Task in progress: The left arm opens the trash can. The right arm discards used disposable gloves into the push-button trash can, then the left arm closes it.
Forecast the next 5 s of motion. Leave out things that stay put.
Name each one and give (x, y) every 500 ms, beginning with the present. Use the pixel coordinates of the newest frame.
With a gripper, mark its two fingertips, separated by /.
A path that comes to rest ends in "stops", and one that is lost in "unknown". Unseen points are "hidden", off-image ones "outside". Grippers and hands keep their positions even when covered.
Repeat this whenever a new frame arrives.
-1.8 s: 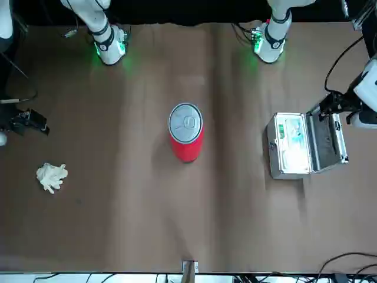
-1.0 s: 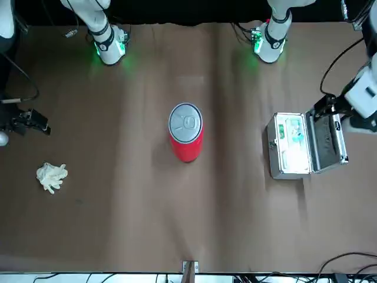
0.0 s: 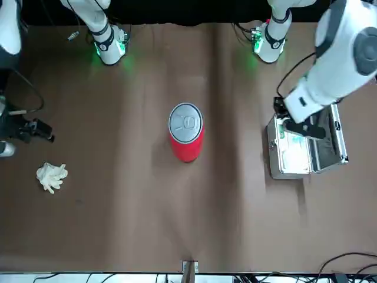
white disposable gloves: (51, 176) (51, 176) (51, 176) (51, 176) (51, 176) (52, 176) (52, 176) (52, 175) (48, 174) (43, 173) (40, 170)
left gripper: (52, 141)/(54, 137) (46, 158)/(47, 154) (41, 172)/(42, 168) (41, 180)/(42, 175) (44, 185)/(45, 177) (50, 188)/(48, 174) (52, 186)/(50, 177) (50, 182)/(50, 178) (43, 179)/(44, 176) (38, 176)/(39, 172) (37, 172)/(38, 168)
right gripper: (277, 117)/(276, 112) (234, 113)/(233, 108) (198, 112)/(197, 108) (183, 118)/(182, 114) (179, 120)/(179, 116) (177, 122)/(177, 118) (176, 123)/(176, 120) (176, 124)/(176, 121) (176, 124)/(175, 120) (179, 121)/(178, 118) (186, 117)/(185, 113)

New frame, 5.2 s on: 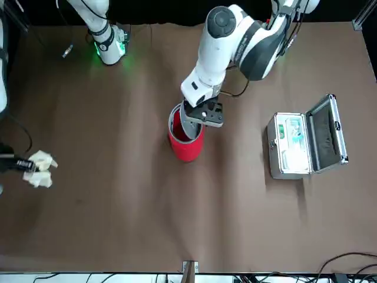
white disposable gloves: (39, 169) (89, 147) (132, 130) (158, 126) (170, 122) (175, 120) (175, 119) (175, 120) stops
left gripper: (37, 170)/(38, 166) (88, 146)/(87, 142) (134, 131)/(133, 127) (160, 127)/(159, 123) (174, 121)/(173, 117) (178, 118)/(177, 114) (178, 119)/(177, 115) (179, 120)/(177, 116) (180, 123)/(178, 119) stops
right gripper: (188, 116)/(188, 111) (220, 122)/(219, 118) (261, 138)/(260, 133) (291, 145)/(291, 140) (299, 144)/(299, 139) (302, 144)/(302, 139) (306, 145)/(305, 140) (307, 148)/(306, 144) (307, 150)/(306, 145) (305, 147)/(304, 142) (304, 144)/(303, 140)

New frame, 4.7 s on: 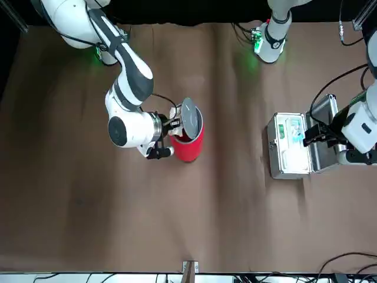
left gripper: (181, 124)/(180, 120) (181, 125)/(181, 121) (182, 125)/(181, 121) (182, 126)/(181, 121) (182, 126)/(182, 121) (184, 126)/(183, 121) (185, 127)/(184, 121) (185, 128)/(184, 122) (171, 139)/(171, 133) (134, 154)/(135, 149) (87, 169)/(88, 164)
right gripper: (304, 146)/(303, 141) (305, 144)/(303, 139) (305, 142)/(304, 137) (303, 138)/(302, 134) (300, 135)/(299, 131) (300, 135)/(299, 130) (299, 135)/(298, 130) (292, 132)/(291, 127) (275, 124)/(274, 120) (244, 119)/(244, 114) (207, 117)/(207, 113)

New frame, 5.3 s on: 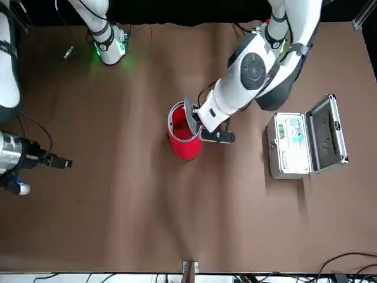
left gripper: (71, 166)/(72, 162) (59, 163)/(60, 158) (44, 151)/(47, 146) (49, 149)/(51, 145) (53, 146)/(56, 141) (55, 131)/(57, 126) (50, 128)/(52, 123) stops
right gripper: (193, 116)/(193, 111) (187, 115)/(186, 110) (180, 115)/(180, 110) (177, 118)/(176, 113) (173, 121)/(173, 117) (174, 123)/(173, 119) (174, 124)/(173, 120) (174, 126)/(174, 122) (174, 125)/(174, 122) (174, 125)/(174, 121) (174, 119)/(173, 115)

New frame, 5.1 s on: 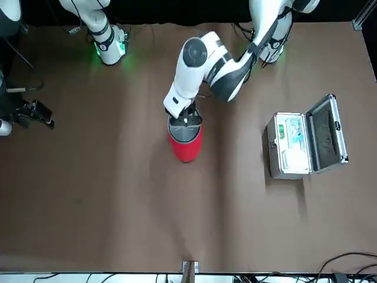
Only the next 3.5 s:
right gripper: (174, 117)/(173, 114) (191, 119)/(190, 115) (223, 126)/(222, 121) (272, 126)/(270, 122) (307, 127)/(306, 123) (314, 119)/(313, 114) (319, 120)/(318, 115) (317, 122)/(316, 117)

